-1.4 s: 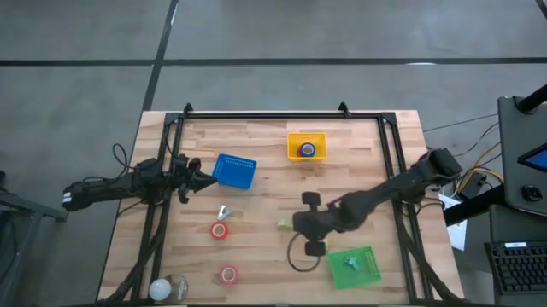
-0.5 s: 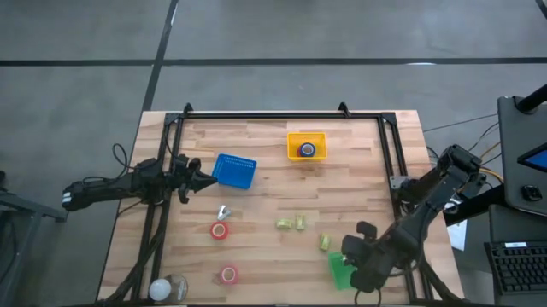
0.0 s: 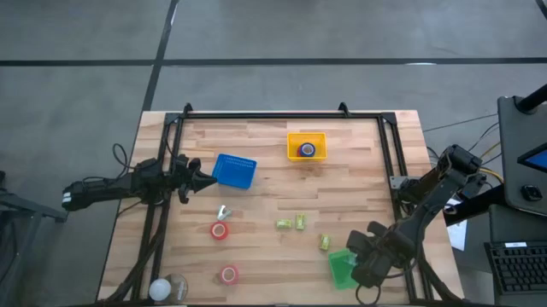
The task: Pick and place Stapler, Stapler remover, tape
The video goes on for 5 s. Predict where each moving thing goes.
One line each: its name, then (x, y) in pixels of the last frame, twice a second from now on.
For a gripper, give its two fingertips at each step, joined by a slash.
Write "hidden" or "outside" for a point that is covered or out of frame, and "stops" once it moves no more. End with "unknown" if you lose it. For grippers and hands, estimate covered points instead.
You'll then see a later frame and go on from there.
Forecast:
silver staple remover: (351, 263) hidden hidden hidden hidden hidden (342, 269) stops
robot's right gripper: (359, 257)/(359, 257) (359, 257)/(360, 255) (349, 256)/(351, 248) (333, 241)/(335, 232) (317, 234)/(319, 227) (302, 225)/(303, 217) (314, 242)/(314, 229) (317, 245)/(318, 226) (321, 249)/(321, 231) stops

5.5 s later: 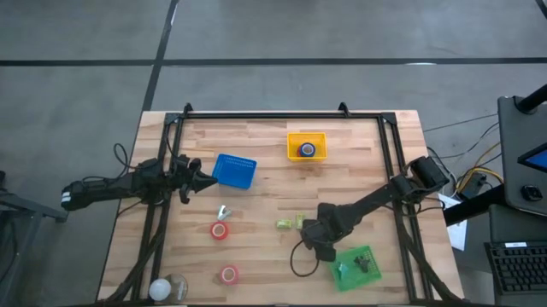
robot's right gripper: (320, 243)/(321, 229) (317, 237)/(318, 223) (301, 234)/(301, 220) (299, 237)/(299, 218) (300, 238)/(298, 220) (308, 236)/(307, 218) (308, 235)/(307, 217) (309, 235)/(308, 216) (309, 235)/(309, 216) (313, 240)/(313, 221) (304, 239)/(308, 221)

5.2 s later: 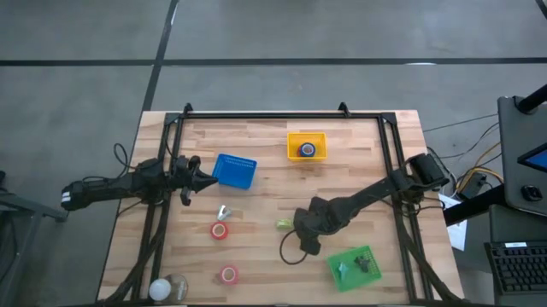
small green stapler: hidden hidden hidden hidden hidden (281, 216) (275, 207) (272, 201) (270, 198) (269, 196) (260, 187)
robot's left gripper: (217, 179)/(217, 180) (217, 179)/(217, 180) (217, 179)/(217, 180) (217, 176)/(217, 177) (213, 170)/(213, 170) (221, 166)/(218, 169) (239, 175)/(239, 179) (260, 184)/(262, 189) (270, 190)/(272, 196) (271, 192)/(272, 194) (267, 189)/(268, 191)
robot's right gripper: (303, 237)/(308, 220) (306, 234)/(310, 217) (307, 235)/(307, 217) (307, 233)/(307, 222) (299, 241)/(298, 228) (278, 224)/(276, 210) (271, 213)/(270, 200) (270, 206)/(269, 193) (270, 202)/(269, 189) (269, 203)/(268, 189) (274, 205)/(274, 188)

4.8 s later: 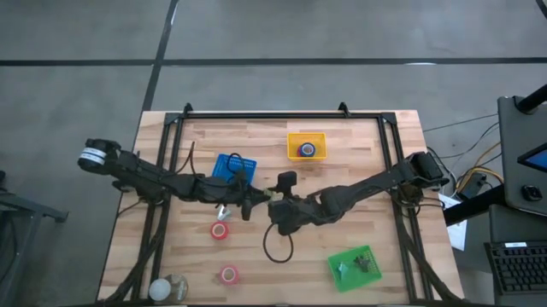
small green stapler: (268, 195) (247, 175) (233, 164) (235, 166) (237, 168) stops
robot's left gripper: (270, 192)/(271, 194) (248, 173)/(250, 175) (235, 163)/(238, 164) (235, 163)/(244, 168) (251, 193)/(253, 206) (240, 209)/(237, 225) (234, 211)/(232, 224) (229, 210)/(228, 223) stops
robot's right gripper: (269, 204)/(269, 189) (282, 206)/(282, 190) (282, 209)/(283, 193) (286, 218)/(287, 200) (300, 225)/(301, 208) (297, 228)/(298, 211) (295, 229)/(296, 213) stops

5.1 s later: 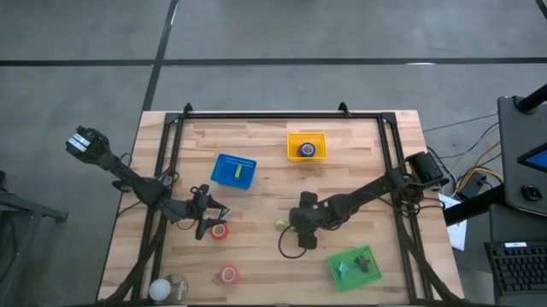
small green stapler: hidden hidden hidden hidden hidden hidden hidden (271, 213) (268, 207) (261, 203) (260, 201)
robot's left gripper: (229, 210)/(228, 223) (229, 210)/(228, 223) (229, 210)/(228, 223) (229, 210)/(228, 223) (229, 210)/(228, 223) (229, 210)/(228, 223) (228, 209)/(225, 223) (232, 207)/(229, 222) (229, 197)/(224, 210) (246, 193)/(247, 202) (259, 190)/(262, 199)
robot's right gripper: (296, 230)/(296, 215) (295, 236)/(296, 218) (296, 233)/(297, 216) (297, 232)/(297, 220) (296, 233)/(297, 221) (294, 234)/(294, 221) (286, 235)/(285, 223) (279, 231)/(277, 217) (270, 213)/(269, 200) (262, 207)/(262, 194) (262, 205)/(261, 193)

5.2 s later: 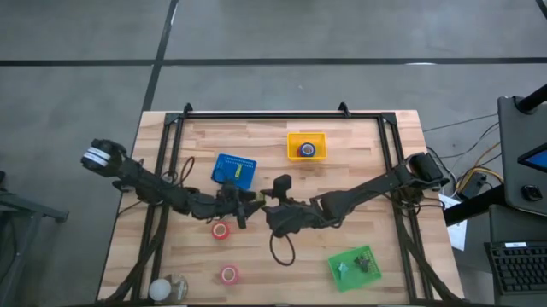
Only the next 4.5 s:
small green stapler: (260, 200) (248, 186) (238, 177) (238, 179) (241, 182) stops
robot's left gripper: (263, 193)/(266, 200) (261, 191)/(262, 192) (236, 169)/(238, 170) (234, 166)/(242, 171) (240, 183)/(244, 192) (233, 206)/(233, 207) (223, 216)/(223, 217) stops
robot's right gripper: (261, 205)/(261, 192) (260, 205)/(261, 189) (270, 207)/(272, 187) (271, 212)/(272, 193) (281, 219)/(281, 202) (284, 225)/(285, 208) (285, 231)/(285, 215) (284, 233)/(285, 217) (278, 236)/(278, 222) (278, 236)/(278, 222)

